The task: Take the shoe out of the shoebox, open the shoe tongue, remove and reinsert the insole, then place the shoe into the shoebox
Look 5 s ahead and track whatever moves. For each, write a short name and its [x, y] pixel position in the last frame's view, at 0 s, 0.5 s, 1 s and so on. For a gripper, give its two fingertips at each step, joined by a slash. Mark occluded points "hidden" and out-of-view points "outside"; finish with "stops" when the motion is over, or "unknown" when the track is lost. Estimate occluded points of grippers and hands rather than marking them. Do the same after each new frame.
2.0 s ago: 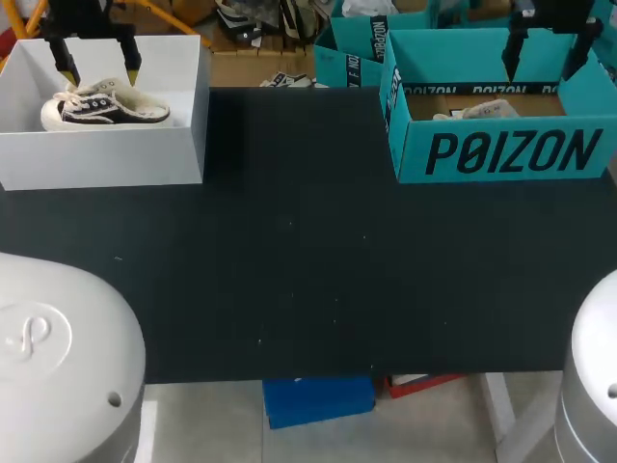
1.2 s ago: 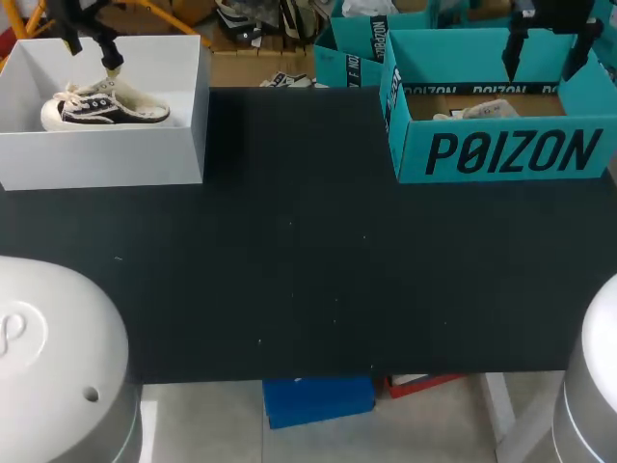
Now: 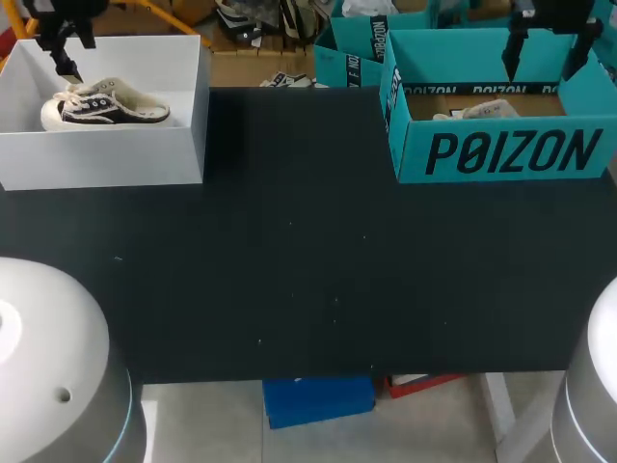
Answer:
black and white canvas shoe: [107, 109] [107, 109] [107, 109] [107, 109] [107, 109] [107, 109] [107, 105] [108, 70] [135, 39] [190, 43] [219, 89]
robot's left gripper: [91, 48]/[79, 80] [98, 60]/[88, 84] [99, 87]/[92, 102] [105, 103]/[98, 117] [107, 114]/[101, 125] [113, 122]/[108, 131] [113, 116]/[113, 117] [112, 79]/[111, 80] [143, 45]/[143, 45] [209, 48]/[209, 49] [236, 102]/[236, 103]

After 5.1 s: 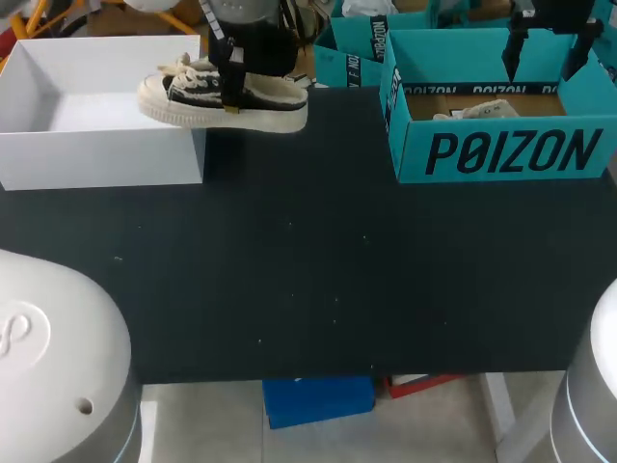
black and white canvas shoe: [223, 99] [231, 129] [238, 131] [245, 135] [245, 144] [263, 179] [273, 216] [279, 231] stops
robot's left gripper: [234, 111]/[233, 112] [243, 140]/[243, 141] [249, 142]/[248, 143] [254, 146]/[254, 147] [254, 155]/[254, 156] [276, 192]/[276, 193] [286, 228]/[286, 229] [293, 244]/[293, 245] [304, 218]/[300, 244] [312, 184]/[305, 225] [272, 171]/[268, 214]

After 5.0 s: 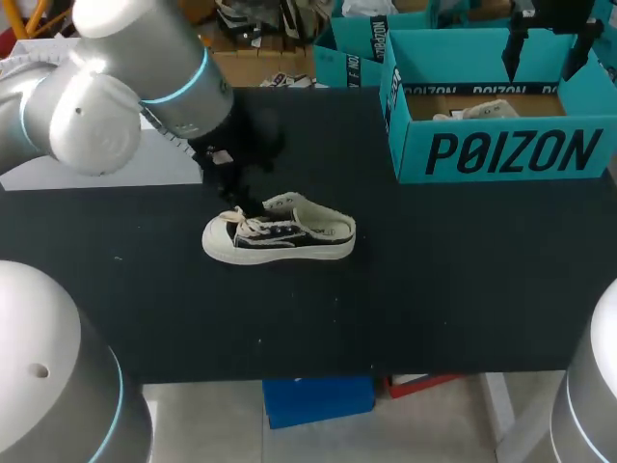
robot's left gripper: [272, 171]/[268, 214] [232, 159]/[228, 203] [208, 159]/[206, 204] [202, 160]/[200, 205] stops
robot's right gripper: [512, 79]/[561, 79] [512, 79]/[561, 79] [512, 79]/[561, 79] [509, 72]/[557, 70] [466, 80]/[508, 62] [469, 103]/[494, 68] [465, 146]/[479, 108] [448, 189]/[447, 147] [420, 207]/[416, 164] [420, 211]/[416, 169] [403, 225]/[399, 184]

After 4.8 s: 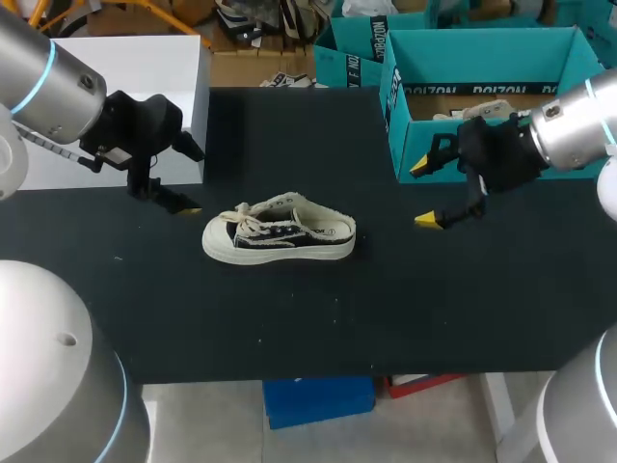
robot's left gripper: [202, 160]/[200, 206] [202, 160]/[200, 206] [202, 160]/[200, 206] [202, 160]/[200, 206] [202, 160]/[200, 206] [202, 160]/[200, 206] [202, 160]/[200, 206] [202, 160]/[200, 206] [202, 160]/[200, 206] [214, 162]/[215, 207] [255, 169]/[275, 207]
robot's right gripper: [415, 221]/[411, 179] [383, 229]/[377, 188] [358, 236]/[352, 197] [340, 246]/[335, 208] [330, 252]/[326, 215] [328, 258]/[324, 220] [326, 258]/[322, 222] [325, 257]/[321, 220] [322, 256]/[318, 224] stops

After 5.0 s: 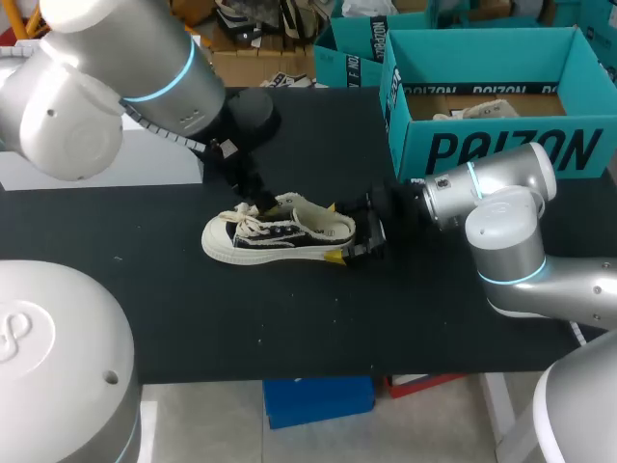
robot's left gripper: [255, 169]/[275, 207] [270, 163]/[290, 202] [251, 167]/[279, 202] [255, 182]/[295, 208] [269, 196]/[315, 216] [272, 200]/[315, 220] [265, 210]/[307, 230] [264, 216]/[296, 232] [277, 223]/[280, 224] [279, 212]/[280, 213] [267, 202]/[268, 202]

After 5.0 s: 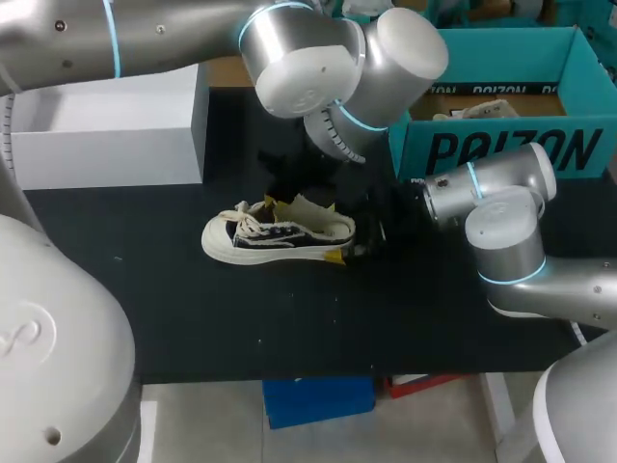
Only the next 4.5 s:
robot's left gripper: [267, 202]/[268, 202] [249, 204]/[250, 204] [231, 211]/[232, 212] [210, 215]/[230, 222] [196, 200]/[243, 214] [215, 172]/[263, 193] [260, 161]/[298, 195] [277, 161]/[298, 199] [284, 180]/[284, 189] [284, 183]/[284, 183]

